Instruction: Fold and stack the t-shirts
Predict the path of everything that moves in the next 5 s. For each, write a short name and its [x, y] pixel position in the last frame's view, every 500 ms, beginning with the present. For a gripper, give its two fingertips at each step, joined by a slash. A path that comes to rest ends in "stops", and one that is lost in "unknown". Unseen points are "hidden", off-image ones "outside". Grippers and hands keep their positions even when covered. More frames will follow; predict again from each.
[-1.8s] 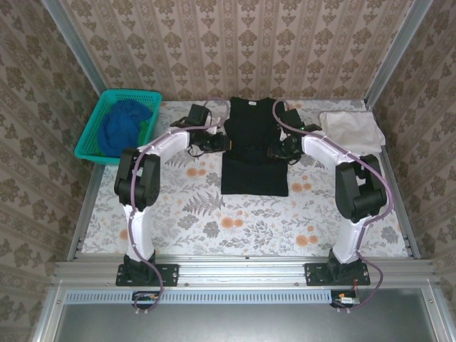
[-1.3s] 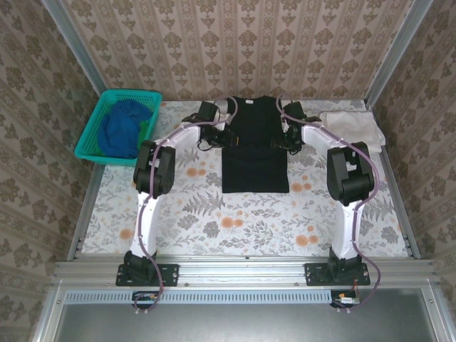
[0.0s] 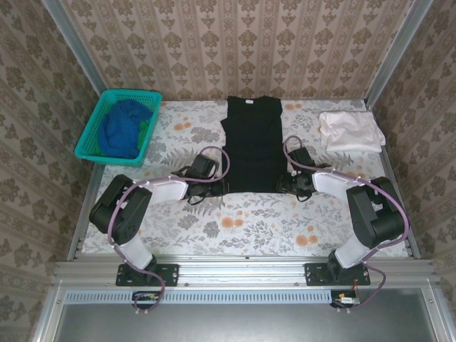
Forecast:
robot's left gripper: [217, 190]/[226, 189] [238, 191]/[238, 191] [226, 200]/[227, 200] [222, 158]/[223, 158] [222, 132]/[222, 132] [225, 122]/[229, 120] [215, 129]/[223, 127] [237, 119]/[242, 119] [232, 123]/[238, 122] [244, 124]/[250, 125] [242, 158]/[248, 159]
robot's right gripper: [280, 187]/[290, 190] [280, 189]/[281, 189] [287, 196]/[287, 197] [275, 160]/[276, 160] [275, 137]/[275, 137] [278, 127]/[278, 127] [283, 122]/[293, 127] [266, 123]/[272, 125] [270, 109]/[279, 117] [262, 135]/[275, 139] [265, 145]/[280, 149]

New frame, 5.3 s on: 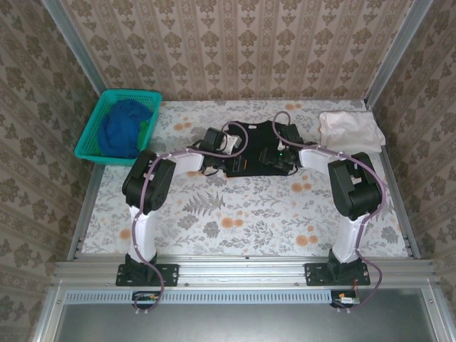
black t-shirt: [258, 150] [254, 154] [254, 154] [254, 154] [248, 154] [240, 155] [232, 155] stops
folded white t-shirt: [351, 132] [351, 132] [351, 132] [351, 132] [336, 141] [318, 152] [299, 163] stops
robot's left gripper: [239, 164]/[244, 165] [229, 171]/[235, 171] [248, 134]/[257, 136] [232, 159]/[241, 160] [212, 156]/[222, 157] [195, 159]/[206, 159] [187, 163]/[198, 161] [187, 161]/[198, 159] [194, 161]/[205, 158] [191, 162]/[203, 159] [198, 156]/[207, 154]
robot's right gripper: [264, 158]/[276, 163] [265, 155]/[280, 162] [325, 114]/[348, 123] [323, 123]/[345, 129] [305, 140]/[326, 147] [283, 155]/[306, 161] [259, 157]/[282, 163] [256, 139]/[276, 143] [249, 143]/[265, 147] [246, 133]/[263, 139] [231, 150]/[248, 151]

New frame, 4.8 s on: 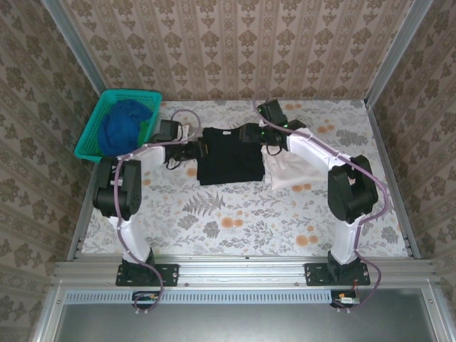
black t-shirt: [231, 155] [227, 157] [223, 182] [223, 182] [223, 182] [221, 181] [230, 177] [257, 169] [284, 161] [296, 154] [297, 155]
robot's left gripper: [194, 154]/[205, 151] [182, 167]/[193, 163] [178, 177]/[190, 173] [188, 180]/[199, 177] [189, 180]/[198, 178] [190, 181]/[197, 179] [203, 183]/[203, 183] [234, 152]/[235, 152] [278, 149]/[278, 149] [272, 154]/[272, 154] [273, 151]/[274, 151]
robot's right gripper: [245, 135]/[262, 137] [224, 168]/[241, 168] [225, 195]/[243, 192] [247, 186]/[264, 186] [246, 185]/[261, 185] [240, 182]/[253, 183] [240, 181]/[241, 181] [270, 153]/[270, 153] [317, 147]/[318, 147] [322, 148]/[323, 149] [325, 150]/[326, 150]

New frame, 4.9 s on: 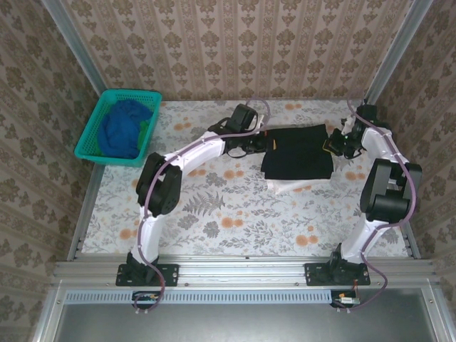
black t-shirt: [297, 153] [297, 162] [297, 162] [300, 161] [304, 158] [308, 156] [312, 153] [322, 150] [330, 143] [337, 135] [339, 133]
folded white t-shirt: [299, 165] [299, 165] [299, 165] [301, 164] [305, 161] [309, 159] [313, 156] [322, 152] [331, 146] [338, 138] [340, 136]
robot's left gripper: [273, 148]/[274, 147] [269, 163]/[272, 162] [249, 158]/[264, 157] [188, 152]/[209, 146] [178, 161]/[199, 156] [165, 167]/[186, 160] [163, 167]/[184, 160] [159, 174]/[180, 167] [157, 174]/[178, 166] [154, 174]/[175, 166] [151, 174]/[172, 166]
robot's right gripper: [325, 148]/[326, 149] [324, 153]/[329, 156] [300, 153]/[315, 156] [298, 165]/[323, 168] [277, 161]/[302, 159] [290, 157]/[314, 154] [268, 151]/[293, 146] [292, 169]/[312, 160] [308, 152]/[325, 142] [302, 145]/[323, 138] [326, 155]/[342, 168]

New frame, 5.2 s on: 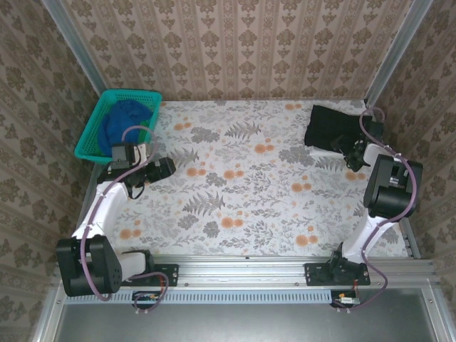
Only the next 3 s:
black t-shirt: [339, 133] [347, 118] [351, 118] stops
folded white t-shirt: [340, 136] [348, 121] [351, 121] stops
robot's left gripper: [151, 175]/[172, 167] [149, 175]/[170, 167] [148, 177]/[169, 168] [141, 178]/[163, 170] [133, 187]/[158, 184] [139, 167]/[163, 166] unknown
robot's right gripper: [335, 146]/[347, 161] [346, 128]/[357, 142] [357, 134]/[367, 145] [353, 144]/[369, 157] [303, 171]/[327, 172] [307, 159]/[332, 161] unknown

